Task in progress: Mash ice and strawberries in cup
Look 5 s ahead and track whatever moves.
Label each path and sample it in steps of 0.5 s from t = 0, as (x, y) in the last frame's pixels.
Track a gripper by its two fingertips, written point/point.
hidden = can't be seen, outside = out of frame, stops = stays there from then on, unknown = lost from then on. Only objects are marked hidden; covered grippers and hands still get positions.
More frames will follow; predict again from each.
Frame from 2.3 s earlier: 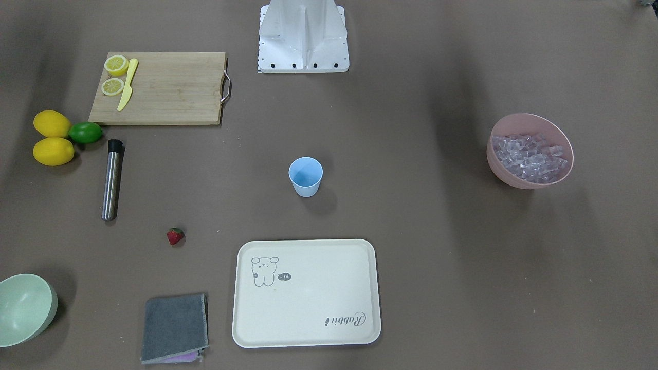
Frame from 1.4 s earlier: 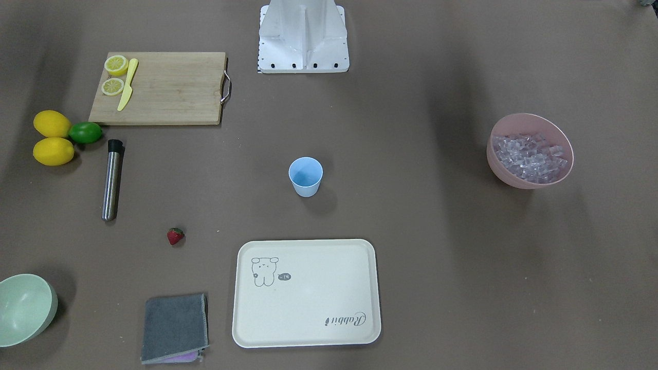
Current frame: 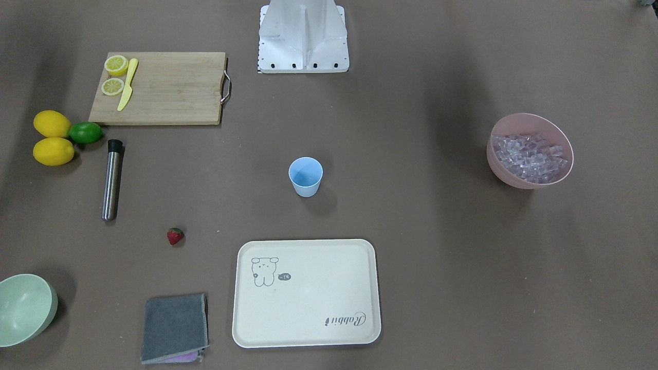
clear ice cube: (515, 146) (515, 146) (515, 146) (515, 146) (515, 146) (515, 146) (515, 146) (515, 146) (515, 147) (510, 149) (501, 154)
robot's left gripper: outside outside outside/(653, 104) (642, 127)/(608, 110) (582, 139)/(547, 130) (543, 144)/(509, 137) (532, 146)/(501, 140) (527, 149)/(503, 144) (521, 150)/(506, 147) (521, 146)/(511, 143) (508, 156)/(497, 152)

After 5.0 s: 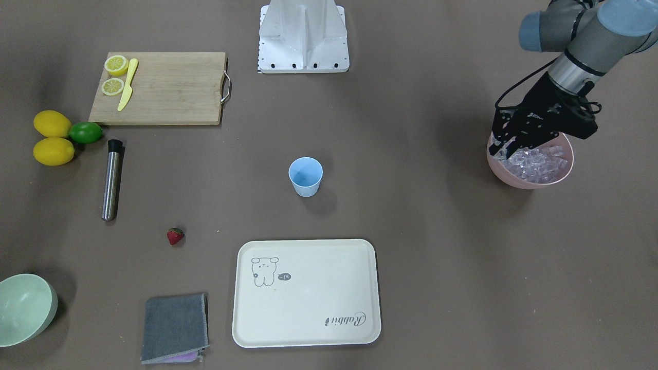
clear ice cube: (500, 154) (422, 161) (382, 161) (346, 161) (315, 164) (311, 176) hidden hidden hidden hidden hidden
robot's left gripper: (502, 157)/(491, 153) (424, 164)/(413, 160) (360, 163)/(349, 161) (328, 160)/(317, 158) (318, 165)/(307, 163) (317, 165)/(297, 161) (337, 165)/(301, 155) (416, 161)/(380, 150) (539, 154)/(501, 143) (573, 157)/(536, 147) (547, 162)/(519, 154)

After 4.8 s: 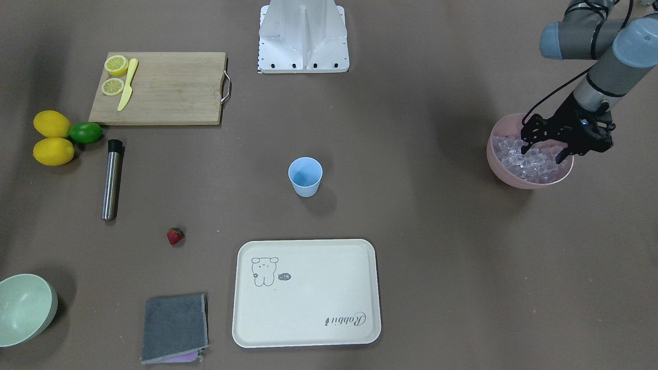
clear ice cube: (532, 163) (532, 163) (532, 163) (532, 163) (531, 163) (530, 162) (509, 162) (432, 163) (356, 165) (315, 172) (307, 181)
robot's left gripper: (556, 161)/(523, 152) (543, 162)/(520, 155) (537, 163)/(522, 158) (536, 164)/(521, 159) (535, 164)/(527, 161) (542, 162)/(534, 159) (516, 163)/(507, 160) (414, 158)/(405, 156) (344, 160)/(336, 158) (315, 165)/(306, 163) (315, 161)/(298, 158)

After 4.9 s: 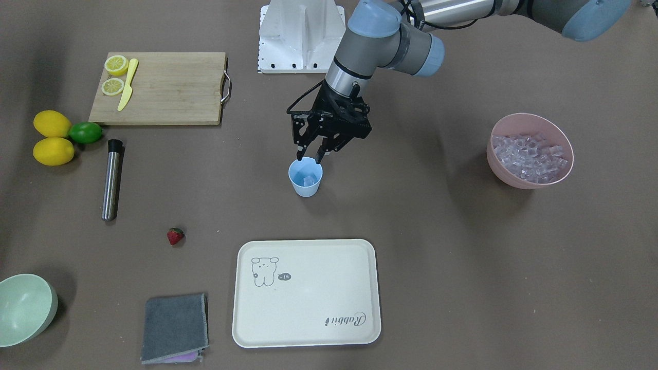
robot's left gripper: (313, 162)/(302, 160) (329, 157)/(293, 150) (391, 147)/(352, 141) (501, 148)/(457, 140) (548, 154)/(506, 145) (565, 153)/(526, 144) (559, 153)/(524, 145) (546, 154)/(514, 147) (543, 153)/(516, 147) (540, 150)/(514, 144) (533, 146)/(507, 138)

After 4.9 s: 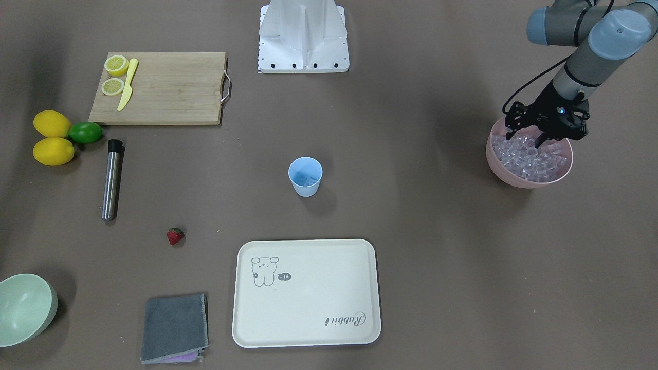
robot's left gripper: (534, 146)/(508, 138) (542, 148)/(514, 141) (580, 155)/(551, 153) (575, 154)/(549, 156) (541, 145)/(515, 143) (525, 141)/(501, 139) (517, 135)/(495, 136) (516, 134)/(496, 136) (513, 135)/(495, 138) (506, 137)/(489, 143) (501, 138)/(486, 143)

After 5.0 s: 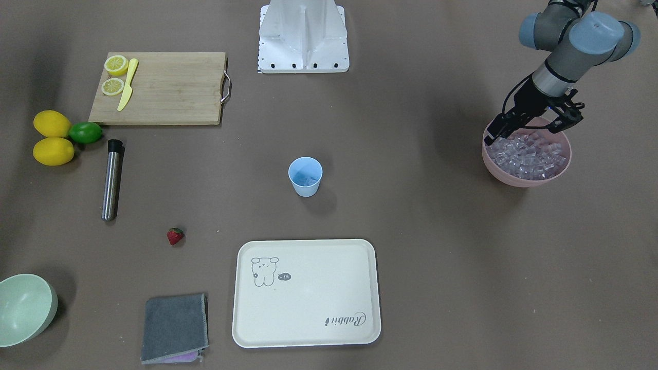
clear ice cube: (497, 142) (496, 141) (495, 140) (492, 147) (441, 157) (368, 162) (330, 167) (322, 172) (314, 177) stops
robot's left gripper: (501, 138)/(486, 143) (495, 141)/(489, 143) (499, 137)/(493, 139) (507, 142)/(500, 142) (450, 159)/(441, 156) (369, 163)/(360, 161) (320, 165)/(310, 164) (312, 165)/(301, 164) (331, 161)/(298, 160) (386, 142)/(345, 134) (524, 157)/(476, 144)

